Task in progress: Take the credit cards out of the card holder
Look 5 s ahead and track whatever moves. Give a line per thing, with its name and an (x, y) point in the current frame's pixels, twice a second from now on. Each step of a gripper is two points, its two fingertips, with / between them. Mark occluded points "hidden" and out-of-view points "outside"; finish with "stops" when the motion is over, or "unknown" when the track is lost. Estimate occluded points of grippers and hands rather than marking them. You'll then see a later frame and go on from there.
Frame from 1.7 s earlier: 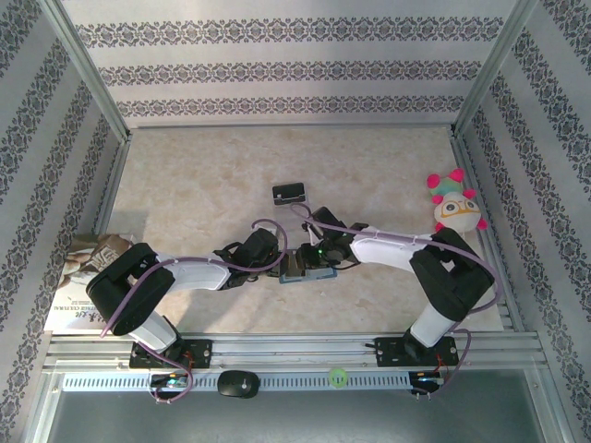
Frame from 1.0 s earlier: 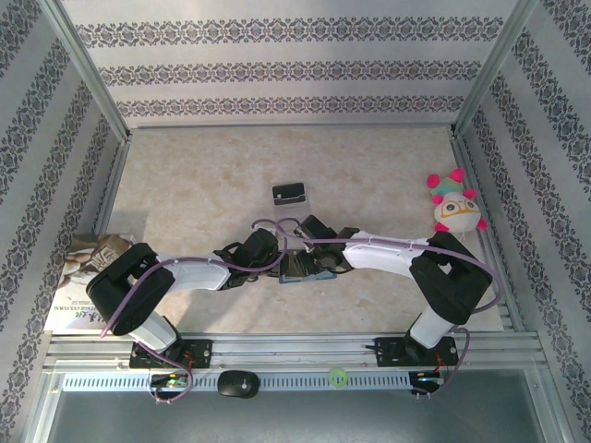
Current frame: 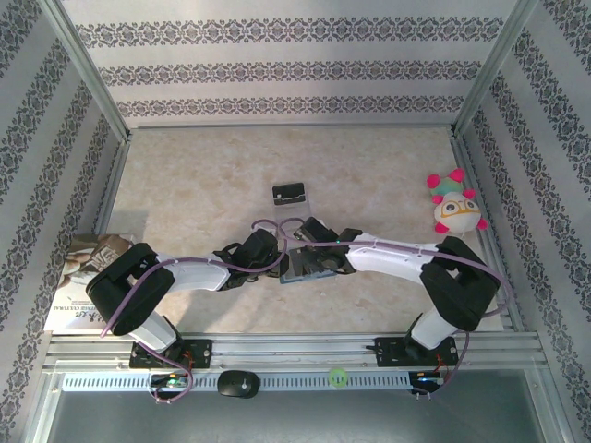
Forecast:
black credit card: (296, 263) (298, 263) (299, 263) (300, 263) (302, 262) (304, 261) (313, 259) (321, 248) (310, 211) (300, 181) (294, 178)
robot's left gripper: (275, 261)/(285, 262) (272, 258)/(283, 259) (287, 260)/(293, 261) (288, 260)/(291, 261) (289, 259)/(291, 260) (289, 259)/(291, 259) (289, 259)/(290, 260) (285, 259)/(292, 260) (262, 234)/(279, 235) (246, 241)/(265, 240) (245, 246)/(264, 245)
robot's right gripper: (311, 261)/(326, 255) (310, 254)/(319, 253) (309, 255)/(317, 254) (307, 259)/(315, 258) (306, 260)/(312, 260) (310, 259)/(311, 259) (321, 258)/(321, 258) (329, 251)/(329, 251) (317, 211)/(318, 211) (304, 177)/(304, 177) (296, 176)/(296, 175)

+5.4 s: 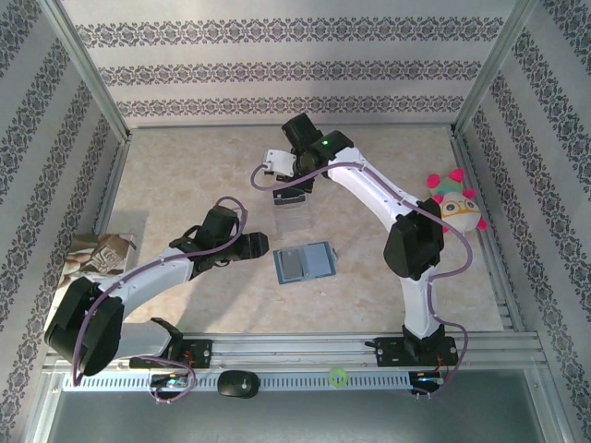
robot's left gripper: (248, 247)/(266, 244) (250, 248)/(267, 246) (250, 248)/(267, 245) (251, 248)/(267, 245) (252, 247)/(268, 244) (253, 243)/(270, 240) (248, 244)/(266, 240) (238, 244)/(262, 238) (236, 244)/(260, 239) (246, 257)/(267, 253) (241, 252)/(262, 248)
robot's right gripper: (293, 178)/(293, 178) (293, 185)/(293, 185) (291, 187)/(291, 187) (290, 192)/(290, 192) (287, 189)/(288, 178) (275, 165)/(285, 155) (332, 206)/(332, 206) (320, 211)/(321, 211) (308, 219)/(309, 219) (298, 242)/(310, 237) (288, 275)/(299, 266)

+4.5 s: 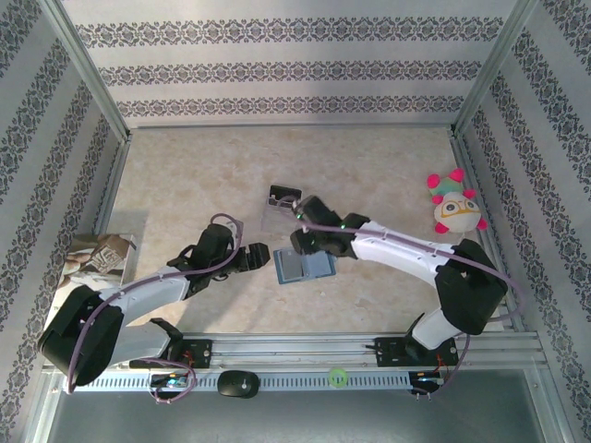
robot's left gripper: (246, 256)/(267, 253) (241, 252)/(262, 248) (245, 259)/(265, 256) (253, 254)/(272, 253) (233, 253)/(254, 250) (236, 257)/(257, 255) (234, 257)/(259, 254) (236, 258)/(259, 255) (251, 257)/(268, 256) (269, 258)/(278, 258) (274, 262)/(279, 262)
robot's right gripper: (298, 241)/(311, 236) (288, 275)/(299, 266) (290, 266)/(290, 266) (293, 262)/(303, 256) (282, 269)/(293, 261) (281, 269)/(295, 259) (288, 270)/(299, 262) (286, 270)/(297, 263) (291, 265)/(291, 265) stops

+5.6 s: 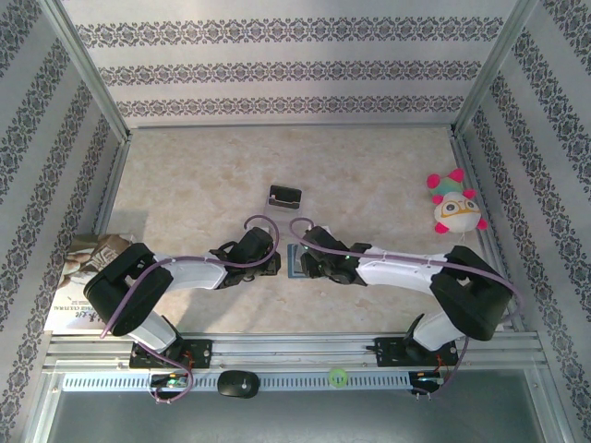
robot's left gripper: (274, 262)/(278, 262) (260, 260)/(274, 259) (246, 264)/(261, 263) (252, 266)/(268, 266) (270, 264)/(283, 264) (280, 262)/(284, 262) (287, 266)/(287, 266) (291, 267)/(291, 267) (292, 268)/(292, 268) (290, 270)/(290, 270) (302, 265)/(302, 265)
robot's right gripper: (307, 262)/(316, 261) (297, 264)/(307, 260) (293, 268)/(302, 263) (295, 267)/(296, 267) (294, 265)/(294, 265) (293, 265)/(294, 265) (293, 265)/(294, 265) (320, 264)/(329, 263) (301, 251)/(311, 250) (302, 249)/(309, 248) (322, 256)/(330, 256)

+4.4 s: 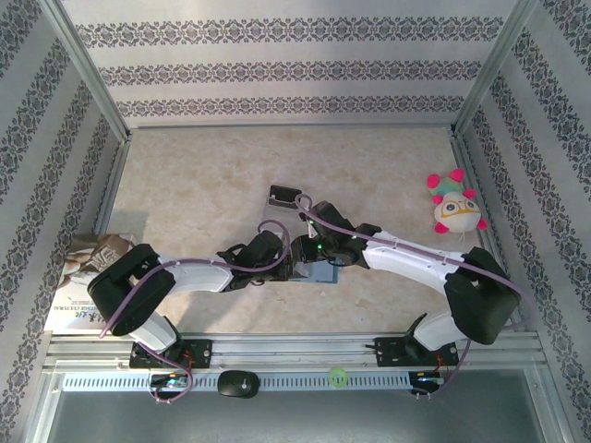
robot's left gripper: (291, 268)/(291, 268) (297, 266)/(298, 266) (324, 272)/(324, 272) (308, 273)/(308, 273) (293, 264)/(293, 264) (286, 262)/(290, 262) (293, 262)/(298, 263) stops
robot's right gripper: (295, 251)/(302, 250) (320, 253)/(328, 253) (330, 251)/(339, 252) (315, 260)/(318, 260) (322, 271)/(323, 271) (315, 259)/(321, 259) (306, 258)/(317, 256) (310, 258)/(324, 253) (311, 261)/(324, 256) (317, 257)/(331, 252) (312, 257)/(321, 255)

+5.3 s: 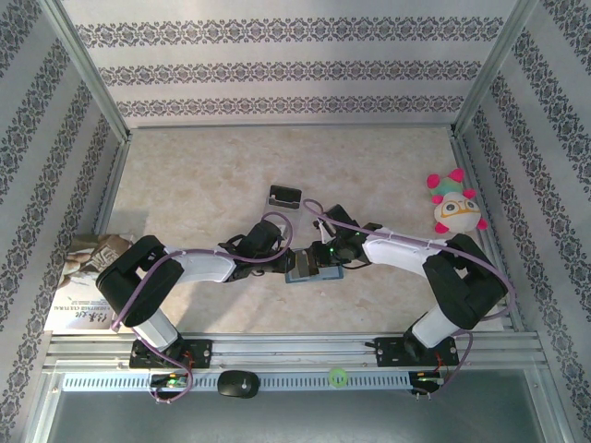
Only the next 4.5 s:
black credit card: (307, 263) (305, 262) (307, 262) (321, 260) (317, 261) (314, 260) (315, 245) (301, 207) (292, 197) (287, 191)
robot's left gripper: (290, 260)/(294, 261) (290, 259)/(293, 260) (290, 260)/(292, 260) (288, 260)/(290, 260) (286, 258)/(289, 259) (286, 258)/(289, 258) (283, 251)/(294, 252) (250, 239)/(276, 240) (232, 242)/(261, 242) (226, 245)/(256, 243)
robot's right gripper: (311, 260)/(319, 259) (308, 260)/(313, 260) (315, 259)/(316, 259) (328, 258)/(329, 258) (318, 257)/(319, 257) (314, 258)/(317, 258) (318, 243)/(318, 242) (296, 198)/(296, 198) (284, 185)/(284, 185) (285, 189)/(285, 189)

